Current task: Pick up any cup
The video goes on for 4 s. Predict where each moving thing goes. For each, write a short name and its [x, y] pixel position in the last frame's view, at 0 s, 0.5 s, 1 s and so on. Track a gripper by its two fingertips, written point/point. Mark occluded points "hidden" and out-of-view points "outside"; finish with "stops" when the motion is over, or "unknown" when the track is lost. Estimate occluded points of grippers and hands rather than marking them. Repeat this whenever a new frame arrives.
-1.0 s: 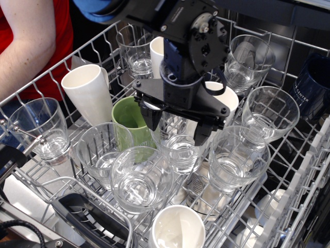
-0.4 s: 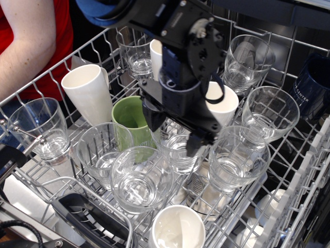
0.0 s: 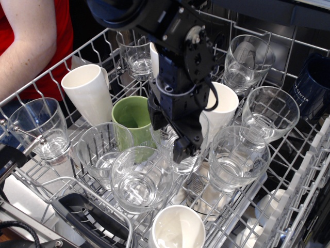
white ceramic mug: [178, 234] [178, 234] [178, 234] [178, 234] [178, 234] [178, 234] [179, 234] [187, 226] [199, 212]
black robot gripper: [156, 130]/[177, 163] [161, 151]/[171, 187] [162, 167]/[163, 205] [165, 188]/[166, 228] [170, 196]/[172, 237] [175, 199]/[178, 238] [179, 203]/[180, 230] [180, 196]/[180, 210] [181, 179]/[182, 188]

